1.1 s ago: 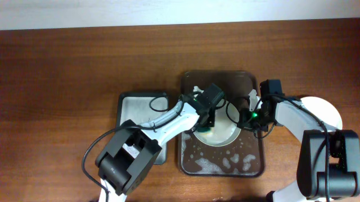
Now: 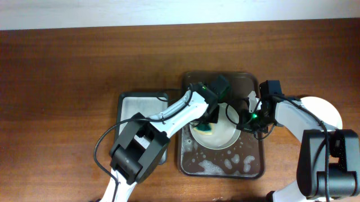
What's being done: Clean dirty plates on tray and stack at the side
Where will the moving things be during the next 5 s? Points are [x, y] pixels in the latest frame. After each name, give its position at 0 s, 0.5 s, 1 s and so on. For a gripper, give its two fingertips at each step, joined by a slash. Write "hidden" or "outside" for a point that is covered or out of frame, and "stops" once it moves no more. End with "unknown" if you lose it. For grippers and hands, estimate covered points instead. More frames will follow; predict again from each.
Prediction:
white plate: [215, 126] [215, 121] [215, 117] [216, 114] [219, 112] [219, 112] [221, 112] [222, 112] [243, 111] [319, 112] [316, 121]
green and yellow sponge: [204, 125] [183, 128] [161, 131] [143, 132] [140, 129] stops
robot's left gripper: [204, 119]/[204, 119] [188, 112]/[188, 112] [143, 121]/[143, 121] [144, 130]/[144, 130] [139, 127]/[139, 127] [131, 120]/[155, 118] [129, 117]/[156, 115] stops
robot's right gripper: [238, 128]/[238, 128] [241, 132]/[241, 132] [253, 118]/[253, 118] [242, 114]/[242, 114] [244, 112]/[244, 112] [245, 114]/[245, 114] [246, 114]/[246, 114] [247, 114]/[247, 114] [270, 116]/[270, 116] [332, 134]/[332, 135] [264, 112]/[285, 117]

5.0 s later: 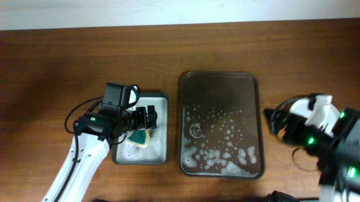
robot's left gripper: [129, 117]/[156, 115] [129, 117]/[156, 115] [129, 117]/[156, 115] [129, 117]/[156, 115] [123, 110]/[151, 115] [94, 124]/[125, 125] [95, 128]/[124, 127] stops
robot's right gripper: [264, 112]/[285, 117] [238, 151]/[263, 126] [232, 141]/[257, 123] [231, 134]/[257, 119] stops

